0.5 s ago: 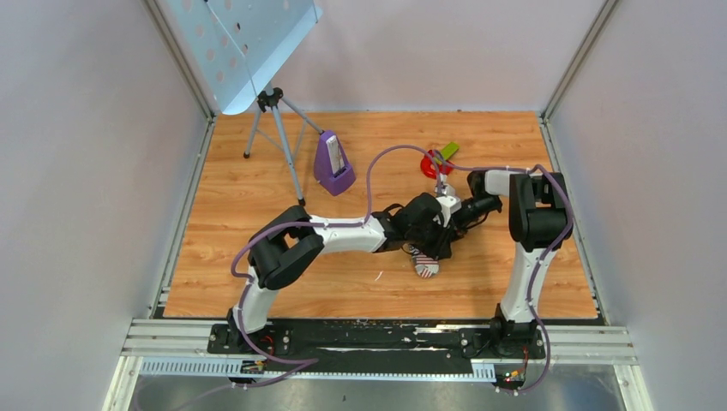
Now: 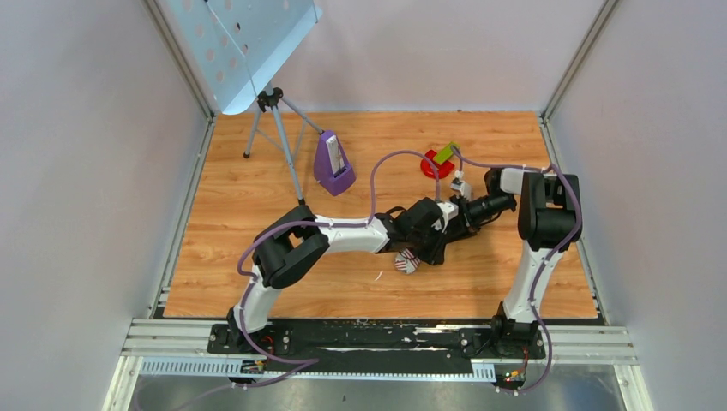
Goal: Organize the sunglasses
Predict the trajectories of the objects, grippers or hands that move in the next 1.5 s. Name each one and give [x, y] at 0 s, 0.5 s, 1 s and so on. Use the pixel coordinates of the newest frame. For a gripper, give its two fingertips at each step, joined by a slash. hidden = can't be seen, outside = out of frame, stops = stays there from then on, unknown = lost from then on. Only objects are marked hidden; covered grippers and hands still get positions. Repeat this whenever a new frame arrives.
robot's left gripper: [435, 256]/[442, 260] [401, 225]/[416, 239] [326, 217]/[356, 232] [326, 226]/[357, 236]
robot's right gripper: [440, 238]/[446, 241] [462, 214]/[471, 214] [468, 207]/[493, 195] [466, 216]/[482, 209]

